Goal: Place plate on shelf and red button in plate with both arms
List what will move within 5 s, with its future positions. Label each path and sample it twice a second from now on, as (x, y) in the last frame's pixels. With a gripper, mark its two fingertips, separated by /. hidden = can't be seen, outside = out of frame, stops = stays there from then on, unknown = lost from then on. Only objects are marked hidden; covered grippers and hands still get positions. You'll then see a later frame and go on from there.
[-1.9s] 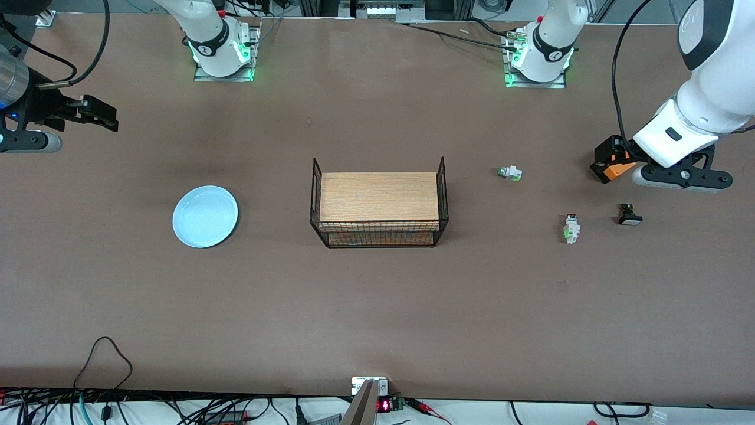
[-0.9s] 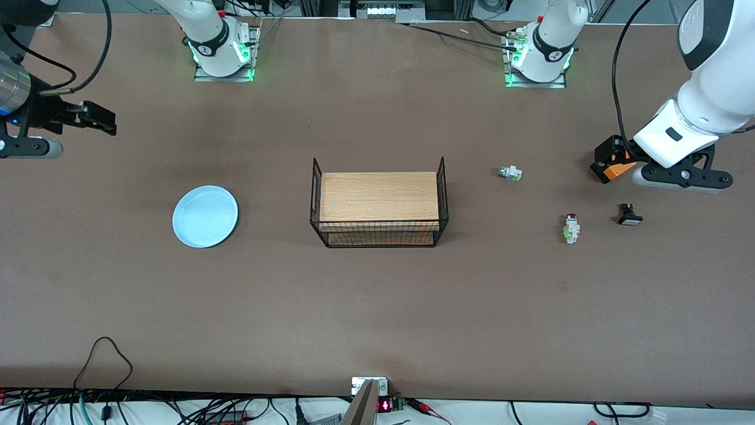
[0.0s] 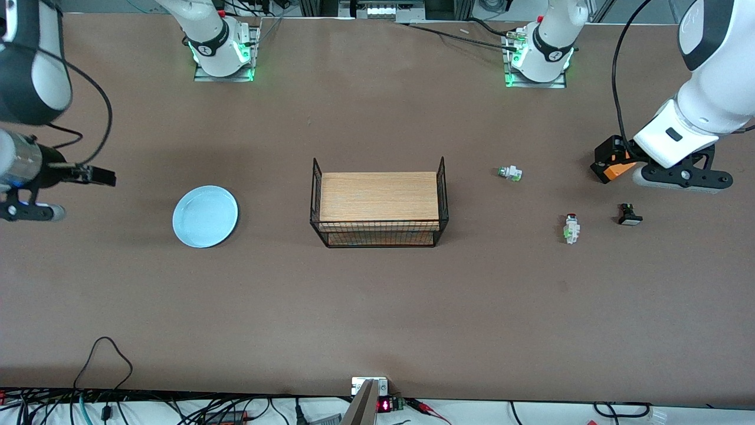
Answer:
light blue plate: (205, 216) (205, 216) (205, 216) (205, 216) (205, 216) (204, 219) (203, 227) (202, 235) (195, 225) (177, 204) (181, 179)
robot's right gripper: (69, 179)/(112, 183) (107, 194)/(145, 203) (132, 219)/(166, 226) (152, 235)/(183, 238) (158, 236)/(186, 238) (165, 239)/(186, 239) (169, 234)/(178, 235) (173, 232)/(176, 232) (162, 219)/(165, 219) (139, 199)/(142, 199) (136, 167)/(139, 167)

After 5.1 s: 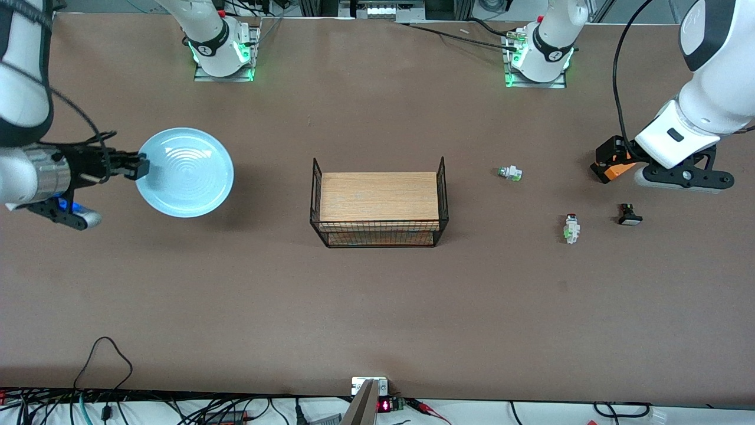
light blue plate: (184, 172) (252, 150) (299, 159) (345, 163) (364, 174) (378, 183) (388, 188) stops
robot's right gripper: (143, 157)/(147, 158) (211, 129)/(214, 131) (266, 135)/(269, 137) (317, 137)/(320, 139) (337, 147)/(340, 149) (354, 156)/(357, 159) (363, 162)/(366, 164) (367, 164)/(369, 166) (364, 165)/(366, 167) (362, 167)/(365, 169) (354, 168)/(365, 178)

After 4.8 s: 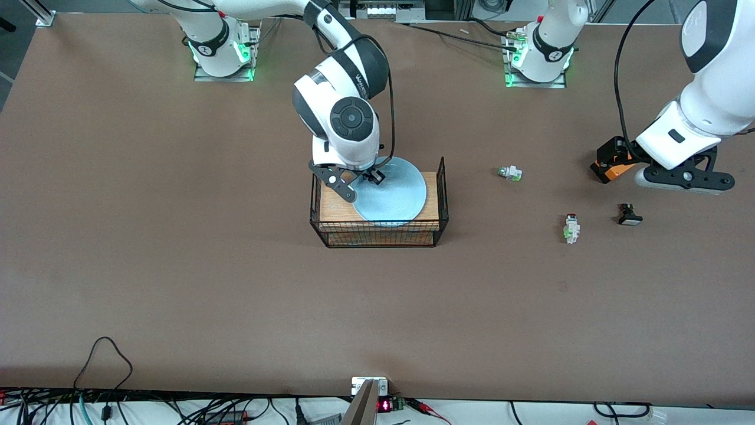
red button with white and green body: (571, 229) (571, 229) (571, 229) (571, 229) (571, 229) (571, 229) (573, 230) (575, 231) (534, 216) (455, 186) (398, 167)
robot's left gripper: (602, 169)/(648, 174) (603, 169)/(649, 174) (603, 169)/(649, 175) (589, 184)/(630, 189) (578, 223)/(612, 225) (555, 227)/(586, 231) (560, 230)/(574, 232) (570, 233)/(582, 235) (534, 220)/(547, 223) (447, 186)/(460, 189) (393, 168)/(405, 171)
robot's right gripper: (356, 168)/(365, 176) (356, 170)/(370, 182) (355, 161)/(375, 183) (340, 152)/(367, 179) (234, 157)/(269, 182) (126, 159)/(174, 172) (71, 141)/(122, 156) (76, 137)/(127, 151) (73, 140)/(124, 149) (59, 131)/(104, 137) (83, 107)/(128, 111)

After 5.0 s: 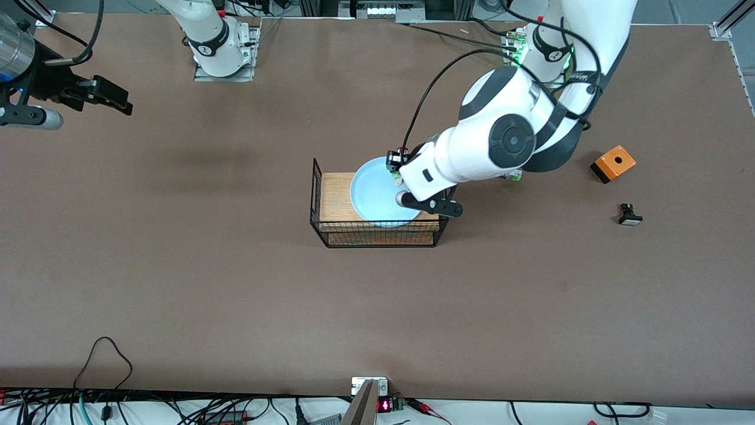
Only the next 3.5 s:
robot's left gripper: (393, 168)/(406, 171) (383, 181)/(395, 183) (380, 180)/(395, 183) (399, 188)/(435, 194) (448, 173)/(490, 176) (474, 175)/(517, 182) (566, 197)/(613, 204) (595, 171)/(642, 174)
robot's right gripper: (83, 107)/(128, 111) (75, 110)/(125, 114) (69, 119)/(119, 124) (80, 116)/(126, 121) (80, 129)/(125, 134) (60, 131)/(107, 138) stops

